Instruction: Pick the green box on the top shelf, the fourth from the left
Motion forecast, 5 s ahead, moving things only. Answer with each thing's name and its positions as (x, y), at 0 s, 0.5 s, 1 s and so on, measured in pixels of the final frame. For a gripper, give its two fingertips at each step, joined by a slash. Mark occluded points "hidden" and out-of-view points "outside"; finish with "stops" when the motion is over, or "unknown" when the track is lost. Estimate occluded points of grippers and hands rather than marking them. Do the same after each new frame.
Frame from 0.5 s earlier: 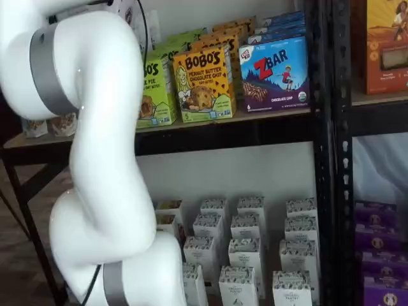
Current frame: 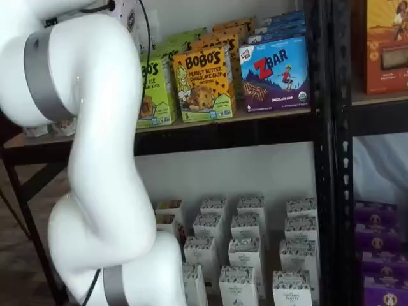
robot gripper: (132, 57)/(93, 64) (133, 60)/(94, 66) (134, 62)/(94, 69) (137, 61)/(98, 67) (139, 59)/(102, 65) (143, 58)/(106, 64) (147, 58)/(112, 64) (150, 58)/(116, 64) (150, 58)/(116, 64) (151, 59)/(117, 65) (151, 64)/(118, 70)

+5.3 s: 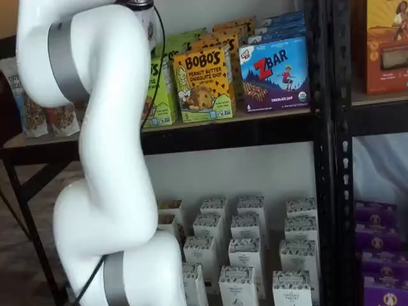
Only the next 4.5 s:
green Bobo's apple pie box: (150, 93) (150, 93) (150, 93) (150, 93) (150, 93) (150, 92) (150, 91) (147, 88) (143, 86) (142, 85)
robot gripper: (150, 68)/(120, 73) (147, 69)/(125, 73) (144, 70)/(130, 73) (141, 70)/(134, 73) (141, 70)/(134, 73) (141, 69)/(134, 72) (140, 68)/(133, 71) (136, 65)/(129, 68) (132, 62)/(125, 65) (130, 60)/(123, 63)

